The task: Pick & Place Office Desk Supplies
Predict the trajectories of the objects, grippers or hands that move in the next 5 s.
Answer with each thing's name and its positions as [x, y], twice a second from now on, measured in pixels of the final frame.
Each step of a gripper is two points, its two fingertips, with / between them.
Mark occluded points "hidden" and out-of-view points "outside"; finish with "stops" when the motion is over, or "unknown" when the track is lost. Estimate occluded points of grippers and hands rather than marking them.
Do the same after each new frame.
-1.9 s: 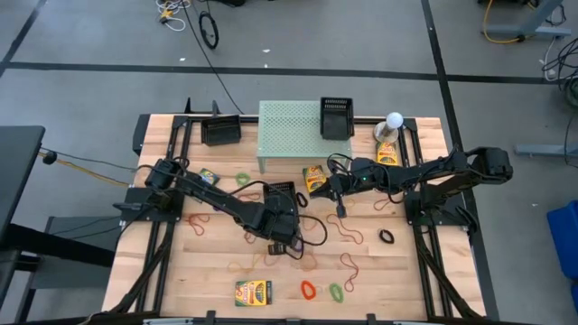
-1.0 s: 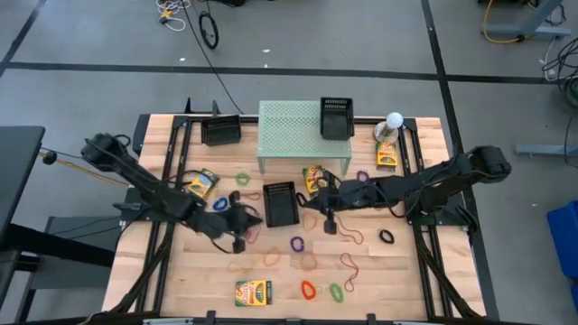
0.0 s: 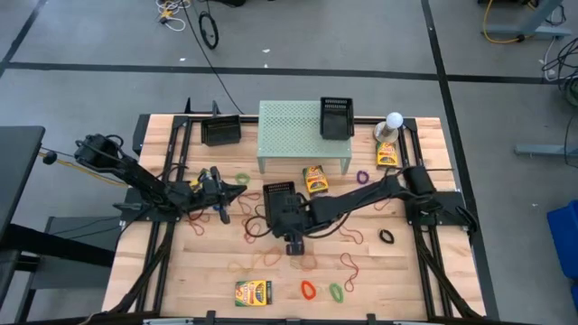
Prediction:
black plastic basket: [281, 204] [281, 207] [277, 198] [276, 168] [285, 147] [294, 125] [296, 123] [299, 120] stops
robot's right gripper: [284, 233]/[284, 223] [283, 226]/[283, 226] [282, 225]/[282, 224] [281, 158]/[281, 157] [292, 143]/[293, 143] [293, 144]/[293, 143] [294, 141]/[294, 141] [297, 136]/[298, 135] [302, 139]/[303, 137] [303, 140]/[303, 134] [299, 130]/[300, 123]

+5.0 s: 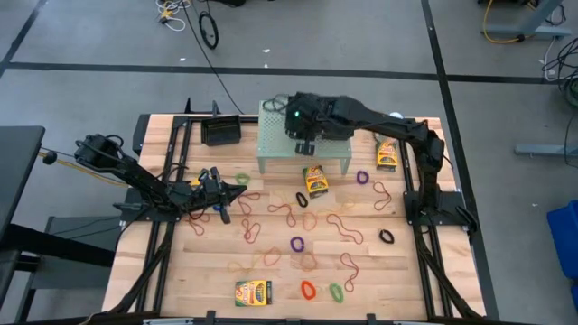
robot's left gripper: [247, 187]/[247, 188] [247, 187]/[247, 188] [247, 187]/[247, 188] [247, 187]/[247, 188] [247, 187]/[247, 188] [248, 187]/[248, 187] [251, 172]/[251, 172] [251, 157]/[251, 157] [248, 149]/[248, 149] [246, 142]/[246, 142] [246, 145]/[247, 145]
robot's right gripper: [299, 130]/[300, 123] [307, 122]/[307, 120] [313, 127]/[314, 126] [317, 123]/[317, 123] [324, 123]/[324, 123] [325, 159]/[325, 158] [320, 183]/[320, 183] stops

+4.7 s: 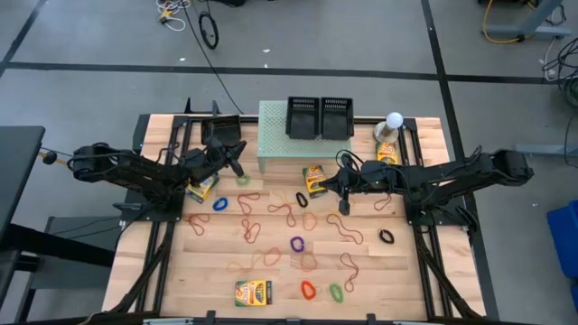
robot's left gripper: [246, 143]/[247, 143] [246, 144]/[246, 144] [242, 144]/[242, 144] [239, 146]/[239, 147] [230, 142]/[235, 146] [225, 140]/[231, 146] [226, 143]/[227, 144] [229, 143]/[229, 143] [224, 139]/[228, 143] [222, 140]/[224, 144] [222, 143]/[223, 144]

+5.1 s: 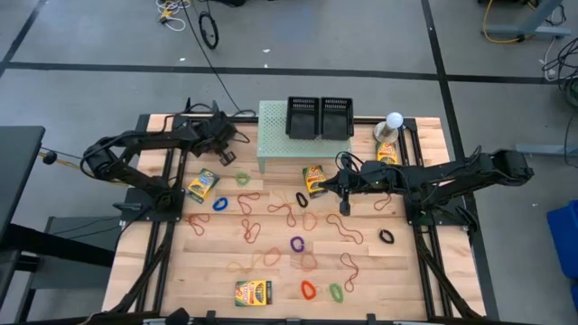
black plastic basket: [216, 132] [217, 134] [218, 135] [217, 135] [217, 134] [221, 124] [224, 114] [231, 102] [238, 102] [259, 120] [272, 139]
robot's left gripper: [223, 142]/[224, 143] [230, 140]/[231, 141] [226, 134]/[233, 140] [222, 139]/[229, 145] [222, 145]/[227, 148] [224, 144]/[225, 145] [231, 119]/[232, 119] [235, 110]/[236, 110] [244, 111]/[245, 112] [253, 137]/[254, 138] [254, 152]/[253, 153]

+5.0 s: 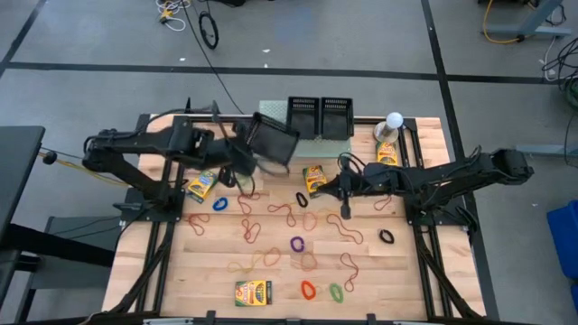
black plastic basket: [272, 139] [273, 166] [275, 194] [275, 205] [274, 205] [274, 205] [271, 204] [267, 179] [266, 158] [266, 138] [266, 118]
robot's left gripper: [254, 152]/[253, 153] [250, 179]/[250, 180] [257, 203]/[256, 203] [262, 196]/[259, 201] [274, 217]/[275, 221] [271, 216]/[274, 226] [268, 217]/[268, 219] [273, 200]/[273, 201] [264, 145]/[265, 145] [268, 125]/[269, 125] [273, 123]/[274, 123]
robot's right gripper: [316, 188]/[316, 188] [310, 186]/[312, 180] [302, 203]/[303, 195] [303, 203]/[304, 196] [310, 197]/[310, 197] [314, 194]/[314, 194] [314, 195]/[314, 195] stops

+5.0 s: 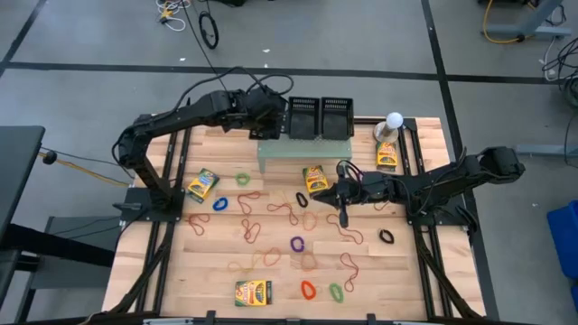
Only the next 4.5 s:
robot's left gripper: [273, 123]/[274, 123] [273, 121]/[274, 121] [276, 121]/[279, 122] [269, 122]/[271, 122] [276, 120]/[276, 120] [283, 117]/[283, 117] [272, 110]/[272, 110] [275, 123]/[276, 123] [284, 117]/[284, 118] [283, 114]/[284, 114]

